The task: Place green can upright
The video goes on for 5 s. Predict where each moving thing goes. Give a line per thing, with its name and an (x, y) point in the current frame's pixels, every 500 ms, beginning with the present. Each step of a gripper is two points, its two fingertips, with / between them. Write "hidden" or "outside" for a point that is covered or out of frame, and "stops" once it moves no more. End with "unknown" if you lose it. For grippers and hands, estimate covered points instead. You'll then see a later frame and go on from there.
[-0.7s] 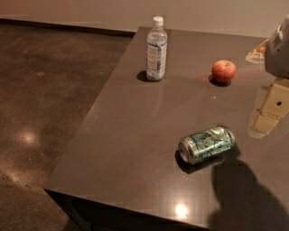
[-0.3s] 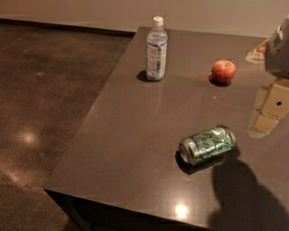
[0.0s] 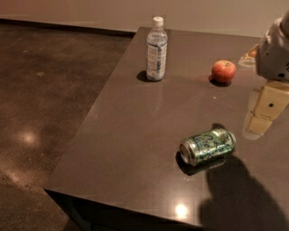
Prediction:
green soda can: (208, 147) (207, 146) (207, 146) (207, 146) (208, 146) (209, 146) (205, 134) (198, 121) (193, 115) (194, 113) (197, 114)
robot gripper: (251, 137)/(240, 63) (241, 153)/(223, 81) (234, 164)/(211, 97) (229, 174)/(201, 113) (224, 183)/(191, 129) (214, 166)/(198, 134) (211, 154)/(193, 125) (205, 138)/(184, 111) (202, 131)/(179, 104) (202, 129)/(178, 102) (197, 122)/(187, 106)

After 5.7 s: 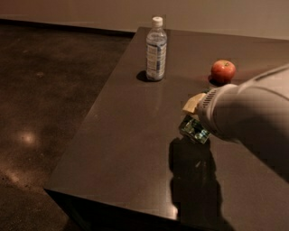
green soda can: (202, 116) (195, 111) (187, 104) (182, 100) (182, 101) (180, 98) (176, 96) (180, 104) (183, 109) (185, 111) (185, 112)
robot gripper: (184, 109)/(203, 114) (175, 104)/(196, 107) (168, 98)/(190, 100) (163, 94)/(186, 96) (163, 96)/(186, 96) (162, 94)/(187, 93) (158, 95)/(187, 91) (163, 104)/(194, 99) (166, 111)/(198, 104) (168, 113)/(200, 106) (168, 114)/(200, 107)

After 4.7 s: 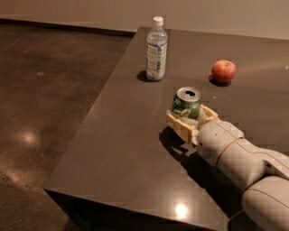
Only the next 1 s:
robot gripper: (168, 113)/(200, 106) (165, 116)/(200, 105) (156, 123)/(201, 101)

